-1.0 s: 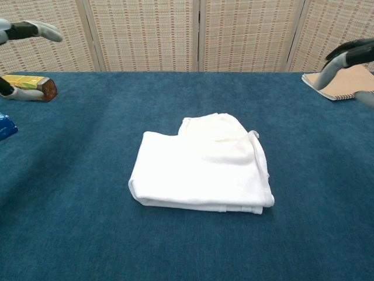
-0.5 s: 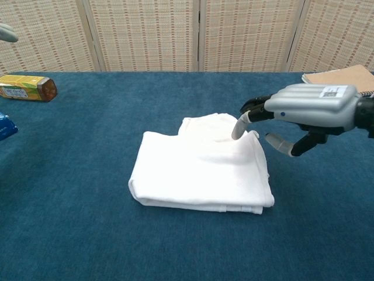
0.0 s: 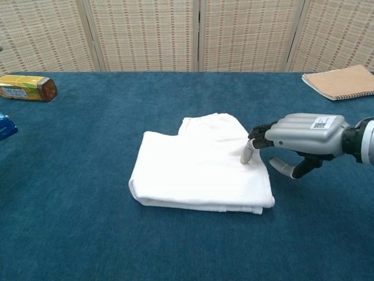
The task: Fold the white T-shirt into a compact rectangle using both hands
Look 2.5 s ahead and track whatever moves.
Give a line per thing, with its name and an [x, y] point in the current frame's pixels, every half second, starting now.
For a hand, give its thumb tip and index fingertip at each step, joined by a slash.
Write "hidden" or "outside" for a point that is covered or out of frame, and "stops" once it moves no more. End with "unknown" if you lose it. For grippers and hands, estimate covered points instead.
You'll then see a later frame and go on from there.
right robot hand: [272, 160]/[244, 162] [280, 164]/[250, 163] [291, 171]/[259, 169] [278, 153]/[249, 152] [279, 134]/[252, 131] [307, 109]/[275, 103]

